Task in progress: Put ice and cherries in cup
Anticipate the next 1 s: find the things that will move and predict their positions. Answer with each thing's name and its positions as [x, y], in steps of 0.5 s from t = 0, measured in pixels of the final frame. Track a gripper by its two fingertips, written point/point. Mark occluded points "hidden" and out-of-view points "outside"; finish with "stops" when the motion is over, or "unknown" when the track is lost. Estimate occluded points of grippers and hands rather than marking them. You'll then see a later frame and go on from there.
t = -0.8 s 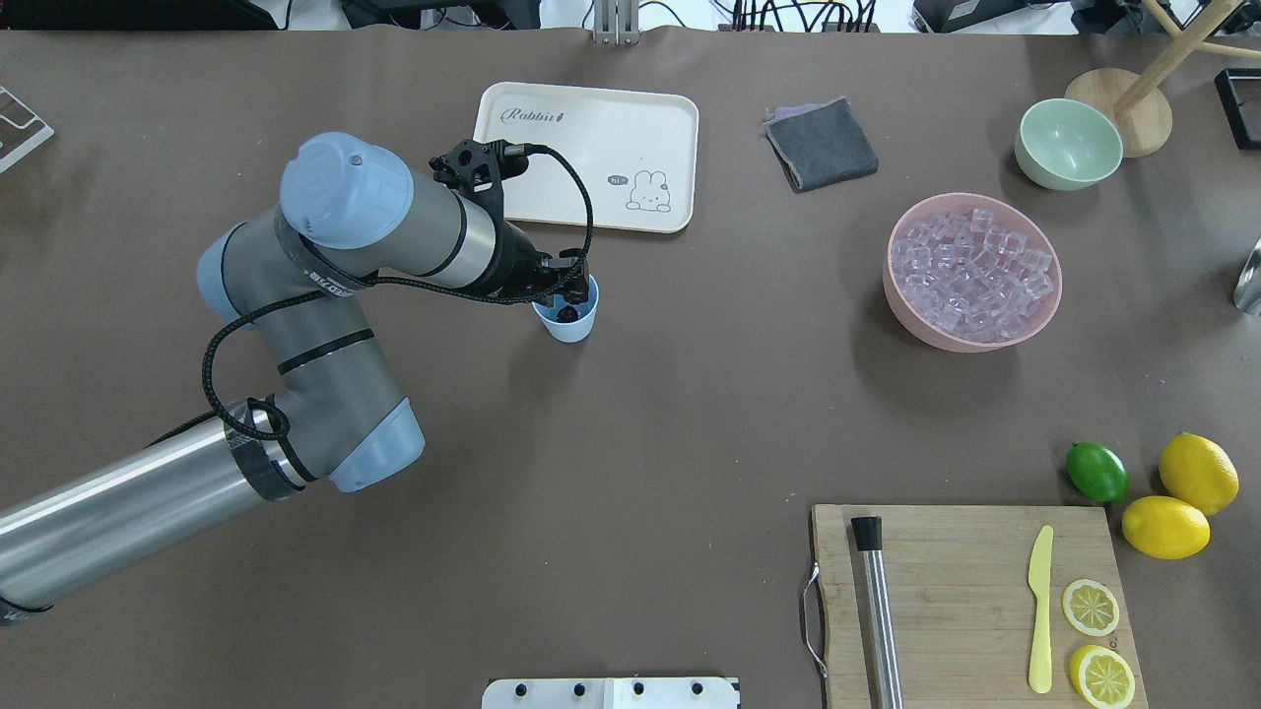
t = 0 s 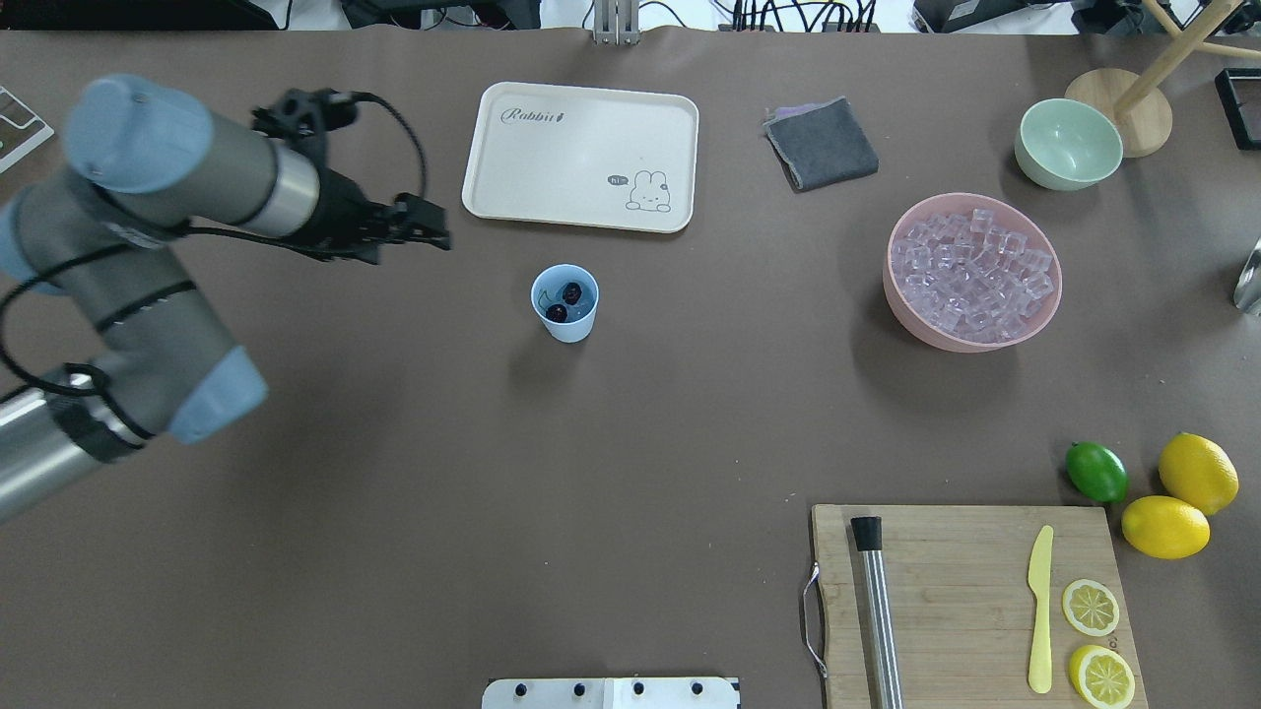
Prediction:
robot's left gripper: [379, 256]/[444, 244] outside/[49, 193] outside

